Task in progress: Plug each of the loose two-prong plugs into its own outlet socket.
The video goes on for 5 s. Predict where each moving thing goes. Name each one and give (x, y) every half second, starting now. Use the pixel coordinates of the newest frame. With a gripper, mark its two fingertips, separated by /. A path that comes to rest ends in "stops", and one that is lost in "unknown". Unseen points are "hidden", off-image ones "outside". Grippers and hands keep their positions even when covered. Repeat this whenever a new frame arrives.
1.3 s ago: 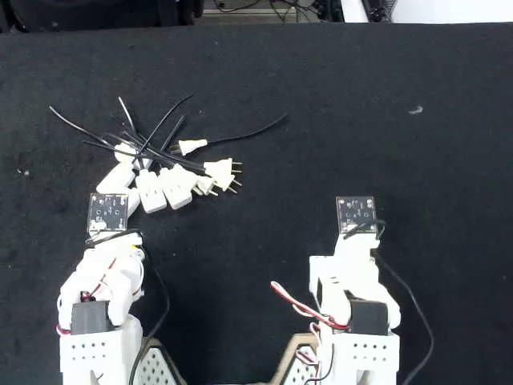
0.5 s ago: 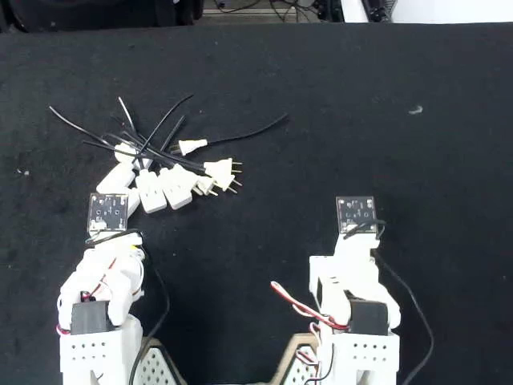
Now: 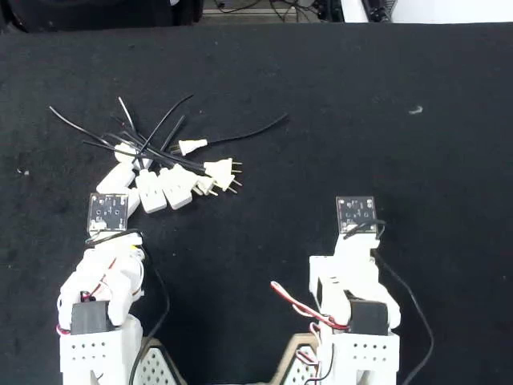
white outlet socket with black cord: (115, 180) (115, 180) (115, 180) (115, 180) (115, 177) hidden (111, 172) (107, 168) (103, 164) (75, 182) (59, 208)
white outlet socket with black cord: (123, 206) (123, 206) (123, 206) (123, 206) (121, 200) (120, 194) (119, 191) stops
left gripper: (117, 229)/(111, 229) (113, 219)/(97, 218) (108, 210)/(84, 207) (104, 201)/(71, 196) (128, 197)/(93, 183) (127, 190)/(96, 168) (123, 179)/(100, 161) (121, 166)/(106, 154) (120, 162)/(112, 151) (99, 174)/(92, 164) (71, 193)/(63, 185)
right gripper: (341, 227)/(349, 227) (327, 229)/(341, 225) (313, 230)/(333, 224) (299, 232)/(325, 222) (309, 202)/(351, 183) (326, 190)/(370, 171) (332, 181)/(381, 171) (301, 205)/(349, 193) (293, 208)/(340, 197) stops

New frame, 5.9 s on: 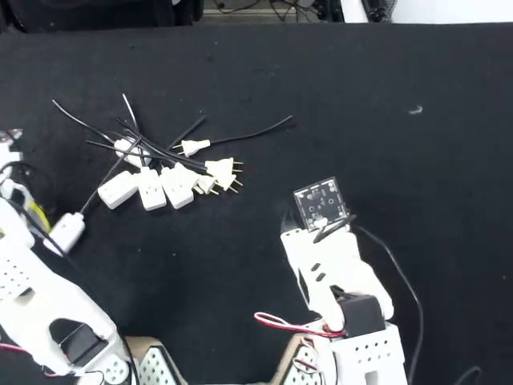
white outlet socket with black cord: (65, 234) hidden (134, 227) (137, 226) (156, 228) (169, 230) (173, 231) (189, 238) (199, 242) stops
left gripper: (53, 234)/(43, 229) (115, 250)/(102, 238) (135, 244)/(122, 227) (121, 233)/(113, 220) (137, 234)/(132, 221) (152, 236)/(146, 224) (150, 236)/(146, 225) (161, 241)/(158, 230) (161, 241)/(158, 230) (147, 240)/(144, 231) (142, 241)/(140, 232)
right gripper: (288, 210)/(333, 199) (288, 210)/(333, 199) (288, 210)/(333, 199) (288, 210)/(333, 199) (288, 210)/(333, 199) (288, 210)/(333, 199) (288, 210)/(333, 199) (288, 210)/(333, 199) (288, 210)/(333, 199) (288, 208)/(335, 194) (233, 199)/(273, 178)

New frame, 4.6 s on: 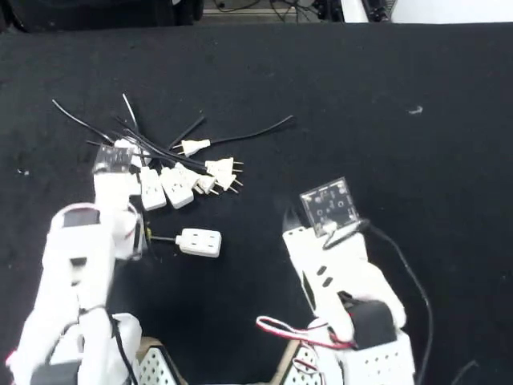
white two-prong plug with black cord: (188, 177) (188, 177) (188, 177) hidden hidden hidden (301, 220) (306, 229) (308, 244) (295, 259) (275, 270)
left gripper: (144, 241)/(141, 232) (142, 241)/(139, 232) (139, 241)/(137, 231) (131, 240)/(128, 230) stops
right gripper: (289, 207)/(335, 192) (220, 197)/(258, 174) (179, 175)/(208, 154) (180, 184)/(202, 163) (183, 184)/(196, 171) (208, 190)/(219, 177) (265, 213)/(275, 199) (303, 233)/(314, 219) (304, 246)/(315, 231) (288, 260)/(298, 247) (260, 269)/(270, 257)

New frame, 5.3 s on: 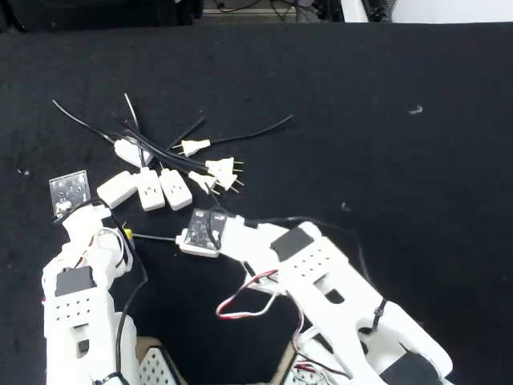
white two-prong plug with black cord: hidden hidden hidden hidden (225, 172) hidden (254, 217) (255, 219) hidden hidden hidden
left gripper: (131, 240)/(128, 230) (131, 240)/(128, 230) (131, 240)/(128, 230) (132, 240)/(129, 230) (140, 239)/(136, 230) stops
right gripper: (247, 269)/(256, 257) (248, 266)/(256, 253) (244, 257)/(254, 245) (254, 235)/(265, 225) (227, 186)/(238, 178) (236, 175)/(247, 169) (255, 211)/(277, 194) (260, 222)/(281, 196) (249, 229)/(265, 196) (235, 236)/(247, 197) (231, 235)/(243, 185)

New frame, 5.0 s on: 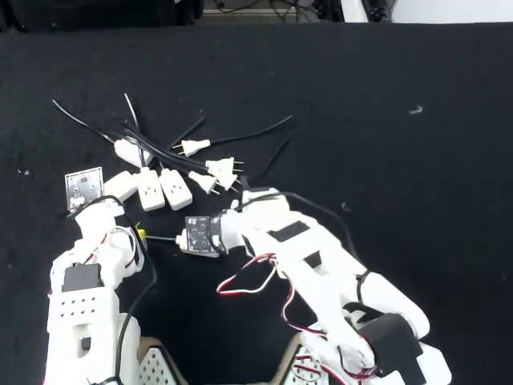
right gripper: (231, 235)/(243, 185) (224, 227)/(224, 207) (248, 245)/(251, 230) (261, 256)/(266, 242) (267, 264)/(272, 251) (275, 268)/(278, 255) (276, 267)/(277, 254) (274, 267)/(275, 253) (272, 268)/(274, 254) (269, 267)/(270, 253) (267, 265)/(269, 251)

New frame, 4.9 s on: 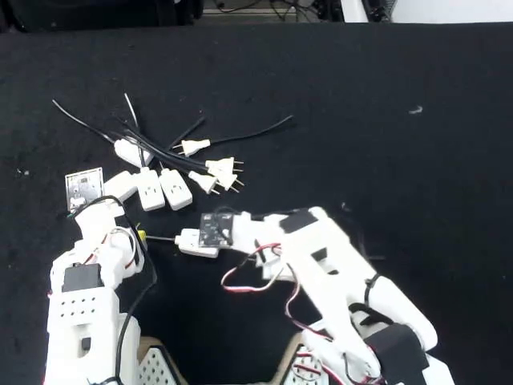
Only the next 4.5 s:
white two-prong plug with black cord: (265, 260) (270, 253) (275, 246) hidden hidden hidden hidden hidden hidden (177, 211)
left gripper: (142, 239)/(139, 229) (140, 239)/(137, 229) (139, 238)/(136, 229) (135, 231)/(131, 223) (130, 223)/(125, 215) (127, 217)/(121, 210) (135, 207)/(129, 200) (156, 196)/(150, 190) (169, 194)/(162, 188) (151, 193)/(145, 187)
right gripper: (266, 266)/(268, 253) (272, 260)/(273, 246) (277, 253)/(279, 240) (246, 244)/(249, 230) (206, 234)/(211, 221) (181, 227)/(188, 214) (182, 226)/(188, 213) (183, 223)/(190, 210) stops

